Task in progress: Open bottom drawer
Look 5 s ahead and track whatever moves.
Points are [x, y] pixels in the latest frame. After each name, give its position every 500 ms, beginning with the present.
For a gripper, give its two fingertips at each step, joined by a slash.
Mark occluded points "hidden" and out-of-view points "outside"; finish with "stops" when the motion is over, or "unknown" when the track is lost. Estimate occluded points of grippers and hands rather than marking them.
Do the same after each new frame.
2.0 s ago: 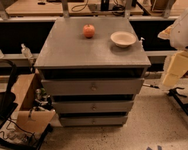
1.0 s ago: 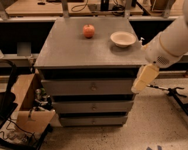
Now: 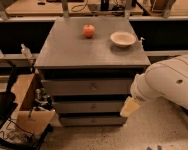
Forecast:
white robot gripper with yellow fingers: [137, 75]/[123, 115] [132, 77]/[120, 117] [128, 88]/[122, 126] [126, 97]/[125, 135] [125, 99]/[126, 137] [124, 102]/[125, 138] [120, 107]/[120, 140] [117, 107]/[117, 137] [114, 108]/[114, 136] [111, 110]/[111, 137] [109, 111]/[108, 139]

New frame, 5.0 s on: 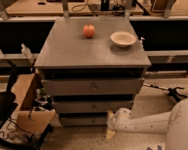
white robot gripper with yellow fingers: [109, 111]/[108, 139] [105, 113]/[106, 140] [101, 116]/[104, 141] [99, 117]/[103, 140] [100, 116]/[104, 138] [102, 115]/[104, 136] [103, 116]/[104, 131] [103, 118]/[104, 126] [104, 119]/[104, 124] stops

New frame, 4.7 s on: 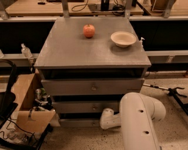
white robot gripper with yellow fingers: [104, 119]/[104, 124] [104, 119]/[104, 124] [104, 120]/[104, 124] [104, 120]/[104, 124] [104, 120]/[104, 124] [104, 120]/[104, 124] [104, 120]/[104, 125] [103, 119]/[104, 127] [103, 115]/[105, 134] [103, 116]/[104, 133] [103, 116]/[104, 133]

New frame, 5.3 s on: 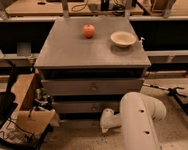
white robot gripper with yellow fingers: [103, 117]/[104, 132] [103, 121]/[104, 129] [103, 124]/[104, 129] [104, 125]/[105, 130] [104, 126]/[105, 130] [104, 126]/[105, 130] [104, 126]/[105, 130] [104, 123]/[105, 136] [104, 122]/[105, 138] stops

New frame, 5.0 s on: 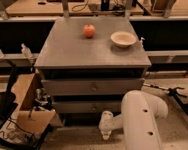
grey wooden drawer with round knob: [93, 125] [94, 126] [94, 127] [94, 128] [94, 129] [94, 130] [94, 130] [94, 131] stops
white robot gripper with yellow fingers: [104, 123]/[106, 139] [105, 128]/[106, 137] [105, 131]/[107, 137] [106, 133]/[107, 138] [106, 135]/[107, 140] [106, 136]/[108, 141] [106, 136]/[108, 142] [106, 138]/[107, 142] [106, 139]/[107, 144] stops

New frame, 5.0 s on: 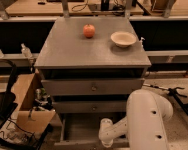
white robot gripper with yellow fingers: [106, 140]/[107, 145] [106, 137]/[107, 148] [106, 134]/[108, 149] [106, 134]/[108, 149] [107, 135]/[109, 149] [109, 139]/[111, 149] [109, 140]/[111, 149] [109, 140]/[111, 149] [107, 138]/[109, 149] [104, 135]/[107, 149] [103, 134]/[105, 146]

